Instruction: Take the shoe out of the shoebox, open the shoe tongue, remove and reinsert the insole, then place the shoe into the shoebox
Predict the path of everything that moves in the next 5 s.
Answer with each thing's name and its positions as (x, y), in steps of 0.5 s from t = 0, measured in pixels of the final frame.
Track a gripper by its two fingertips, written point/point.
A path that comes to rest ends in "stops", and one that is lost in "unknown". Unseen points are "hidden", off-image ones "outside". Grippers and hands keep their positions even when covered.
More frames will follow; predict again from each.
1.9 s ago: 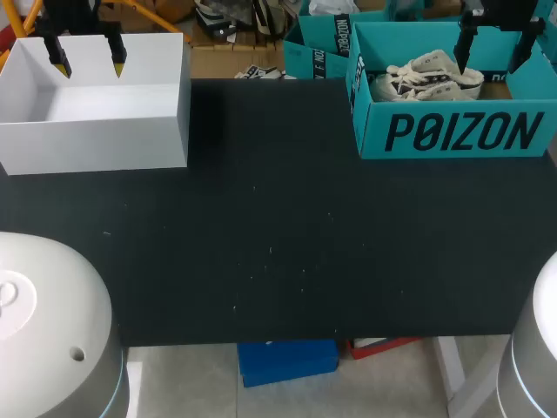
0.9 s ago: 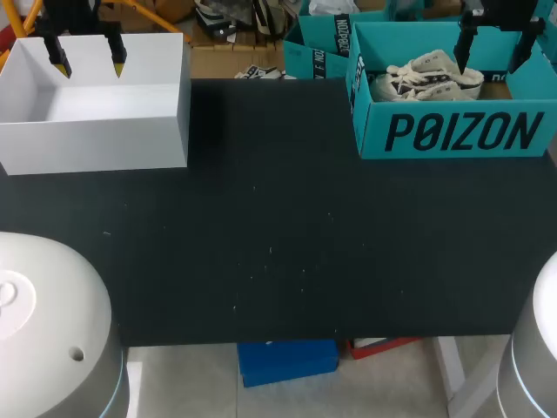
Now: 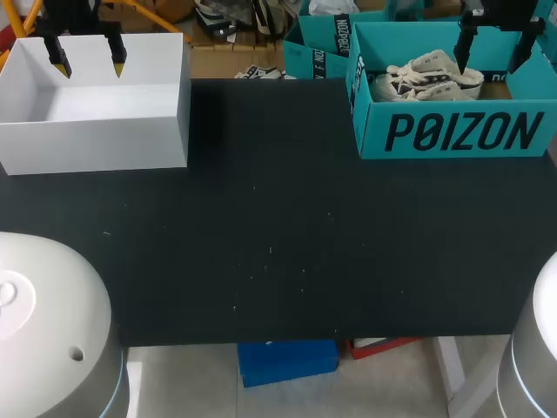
black and white canvas sneaker: (438, 116) (438, 116) (438, 116) (438, 116) (438, 116) (438, 116) (438, 116) (438, 116) (438, 117) (441, 113) (449, 92)
robot's right gripper: (462, 72)/(507, 72) (466, 64)/(501, 51) (481, 63)/(498, 41) (485, 69)/(479, 41) (468, 60)/(461, 43) (453, 72)/(448, 61) (450, 89)/(446, 79) (442, 100)/(438, 92) (434, 113)/(432, 107) (432, 109)/(432, 109) (443, 85)/(442, 85)

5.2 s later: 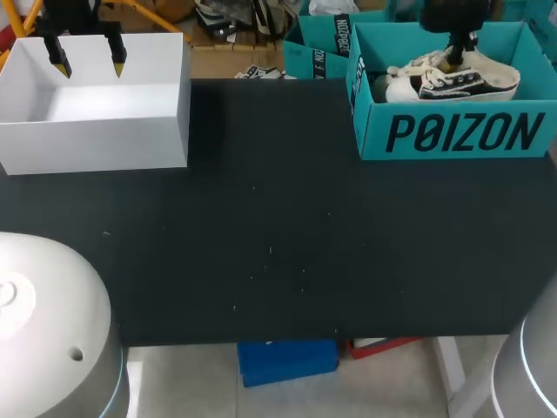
black and white canvas sneaker: (452, 82) (447, 51) (413, 57) (330, 110) (267, 160) (253, 192) (253, 207) stops
robot's right gripper: (448, 72)/(448, 72) (443, 37)/(443, 37) (410, 39)/(410, 38) (322, 98)/(322, 98) (264, 147)/(264, 147) (252, 183)/(252, 183) (255, 194)/(254, 185) (256, 172)/(259, 143) (272, 169)/(278, 135) (301, 167)/(296, 132) (304, 165)/(299, 131)

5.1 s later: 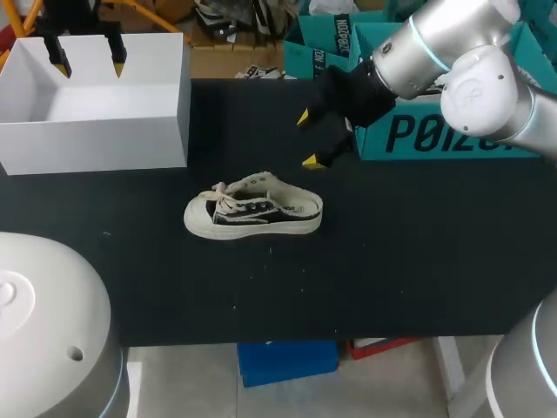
robot's left gripper: (71, 74)/(116, 74) (71, 74)/(116, 74) (71, 74)/(116, 74) (71, 74)/(116, 74) (71, 74)/(116, 74) (71, 74)/(116, 74) (71, 74)/(116, 74) (71, 74)/(116, 74) (71, 74)/(116, 74) (72, 74)/(117, 74) (101, 91)/(150, 93)
robot's right gripper: (304, 165)/(299, 131) (304, 165)/(300, 131) (300, 169)/(296, 135) (301, 199)/(298, 163) (299, 215)/(299, 181) (295, 227)/(296, 194) (295, 231)/(296, 199) (294, 232)/(295, 200) stops

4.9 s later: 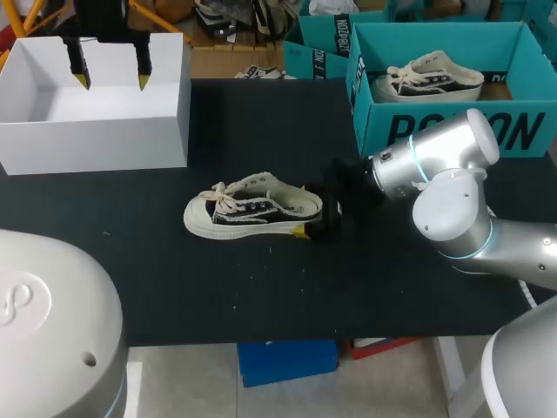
robot's left gripper: (91, 87)/(139, 88) (137, 114)/(186, 119) (138, 113)/(187, 117) (181, 142)/(229, 146) (210, 171)/(255, 181) (232, 183)/(274, 197) (239, 186)/(277, 203) (233, 191)/(269, 209) (250, 195)/(260, 200) (256, 190)/(257, 190) (244, 178)/(245, 179)

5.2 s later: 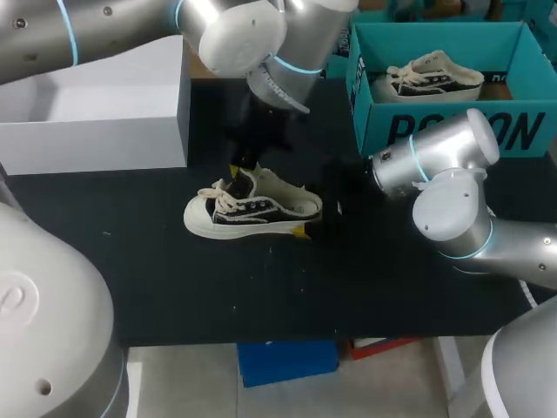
robot's left gripper: (233, 174)/(234, 174) (212, 180)/(213, 180) (202, 188)/(203, 188) (200, 189)/(205, 190) (191, 160)/(229, 168) (210, 145)/(237, 159) (231, 149)/(232, 150) (232, 149)/(232, 149) (236, 153)/(236, 153) (231, 159)/(231, 159) (243, 167)/(243, 167)

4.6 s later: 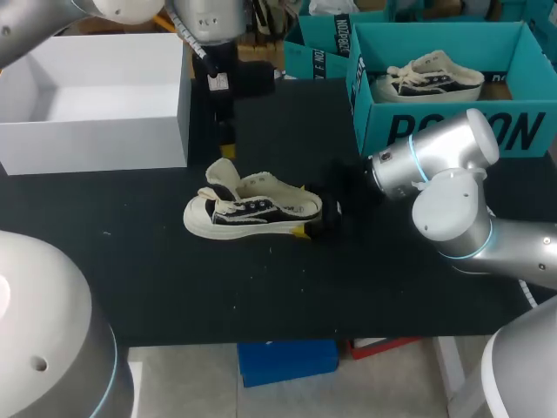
robot's left gripper: (232, 158)/(232, 158) (243, 169)/(243, 169) (255, 179)/(255, 179) (261, 196)/(261, 196) (261, 206)/(261, 206) (259, 216)/(259, 216) (261, 224)/(261, 224) (261, 227)/(261, 227) (262, 228)/(262, 228) (262, 224)/(263, 232) (256, 224)/(256, 233)

